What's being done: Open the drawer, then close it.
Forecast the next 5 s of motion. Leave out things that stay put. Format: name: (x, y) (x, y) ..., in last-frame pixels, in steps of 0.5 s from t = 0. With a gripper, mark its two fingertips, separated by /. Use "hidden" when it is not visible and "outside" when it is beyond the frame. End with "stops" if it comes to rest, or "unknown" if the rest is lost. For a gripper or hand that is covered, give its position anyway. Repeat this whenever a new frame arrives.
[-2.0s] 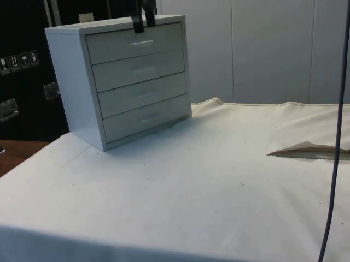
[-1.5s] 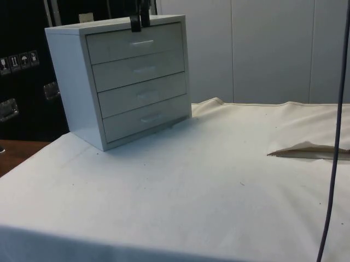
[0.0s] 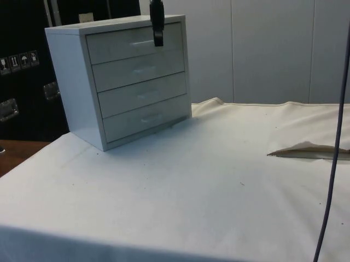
black two-finger gripper: (159, 45)/(158, 39) (163, 48)/(158, 41) (164, 48)/(157, 41) (157, 47)/(151, 39) (156, 47)/(148, 37) (158, 52)/(146, 40) (156, 53)/(144, 39) (158, 53)/(143, 37) (157, 55)/(142, 37) (157, 57)/(140, 37) (159, 58)/(140, 38)

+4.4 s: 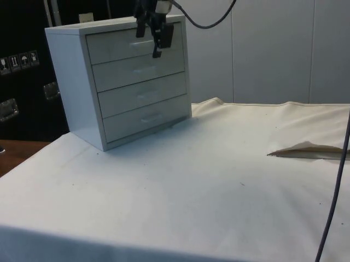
black two-finger gripper: (156, 57)/(140, 37) (159, 58)/(140, 38) (160, 58)/(142, 37) (159, 58)/(141, 36) (159, 58)/(142, 36) (159, 60)/(142, 38) (154, 56)/(143, 42) (147, 50)/(144, 46) stops

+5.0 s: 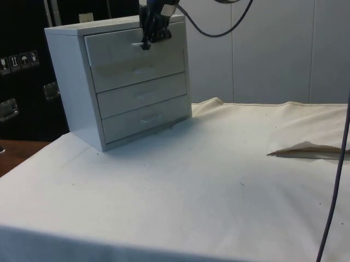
white drawer with handle: (136, 44) (136, 43) (138, 45) (141, 47) (142, 50) (144, 52) (145, 52) (147, 52) (149, 52) (151, 53) (151, 56)
black two-finger gripper: (146, 49)/(144, 45) (148, 48)/(145, 45) (153, 51)/(150, 48) (158, 54)/(155, 51) (164, 58)/(161, 55) (167, 61)/(164, 58) (170, 63)/(167, 60) (173, 63)/(170, 60) (177, 63)/(174, 60) (181, 64)/(176, 59) (190, 66)/(174, 54)

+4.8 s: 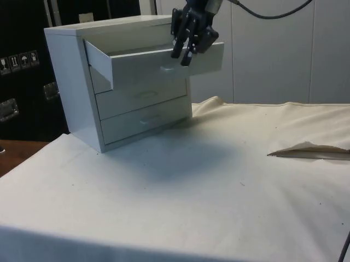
black two-finger gripper: (185, 65)/(175, 57) (197, 67)/(173, 49) (208, 75)/(181, 57) (213, 84)/(184, 65) (205, 89)/(185, 76) (195, 87)/(189, 84) (181, 85)/(179, 84) (176, 81)/(173, 79) (172, 75)/(170, 73) (169, 69)/(166, 68) (166, 67)/(164, 65)

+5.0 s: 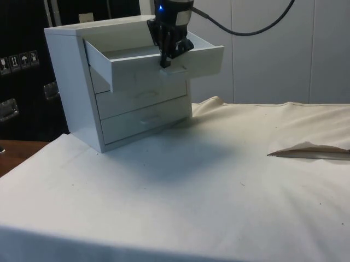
white drawer with handle: (150, 57) (153, 56) (154, 54) (151, 50) (149, 47) (146, 45) (143, 44) (139, 43) stops
black two-finger gripper: (166, 67)/(164, 65) (169, 64)/(167, 63) (172, 60)/(170, 58) (166, 54)/(164, 52) (161, 47)/(159, 45) (155, 43)/(153, 41) (147, 41)/(145, 40) (140, 40)/(137, 38) (135, 39)/(133, 37) (136, 38)/(134, 36) (144, 33)/(142, 32)

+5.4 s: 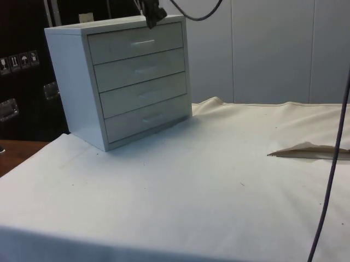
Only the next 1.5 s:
black two-finger gripper: (151, 28)/(149, 27) (160, 22)/(158, 21) (166, 19)/(163, 17) (168, 21)/(161, 15)

